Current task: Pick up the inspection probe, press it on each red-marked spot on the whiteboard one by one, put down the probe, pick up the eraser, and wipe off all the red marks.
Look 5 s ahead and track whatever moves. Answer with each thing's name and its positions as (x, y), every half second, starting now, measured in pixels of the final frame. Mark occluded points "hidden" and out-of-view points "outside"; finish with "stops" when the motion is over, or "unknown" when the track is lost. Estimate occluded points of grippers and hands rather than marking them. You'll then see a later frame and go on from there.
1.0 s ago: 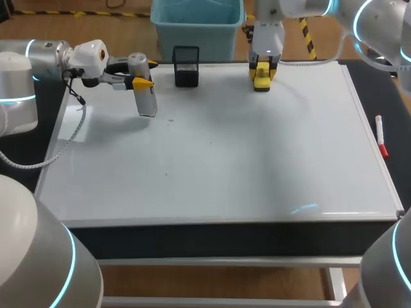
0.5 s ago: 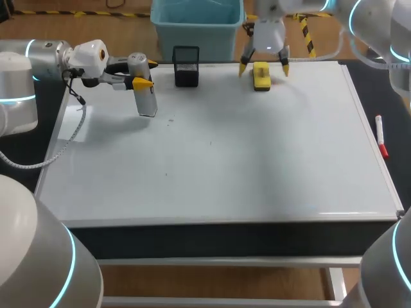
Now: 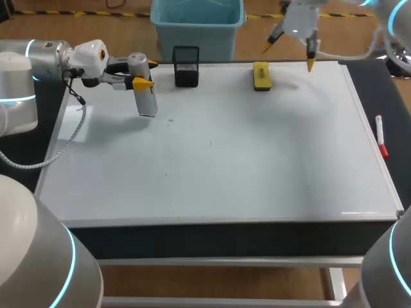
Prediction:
silver inspection probe: (143, 85) (143, 85) (143, 85) (143, 85) (145, 69) (147, 53) (161, 30) (170, 28) (176, 31) (181, 34) (183, 41)
robot's left gripper: (150, 72) (150, 72) (150, 72) (150, 72) (147, 72) (153, 43) (167, 13) (185, 5) (188, 9) (189, 18) (193, 26)
robot's right gripper: (286, 62) (308, 54) (320, 47) stops

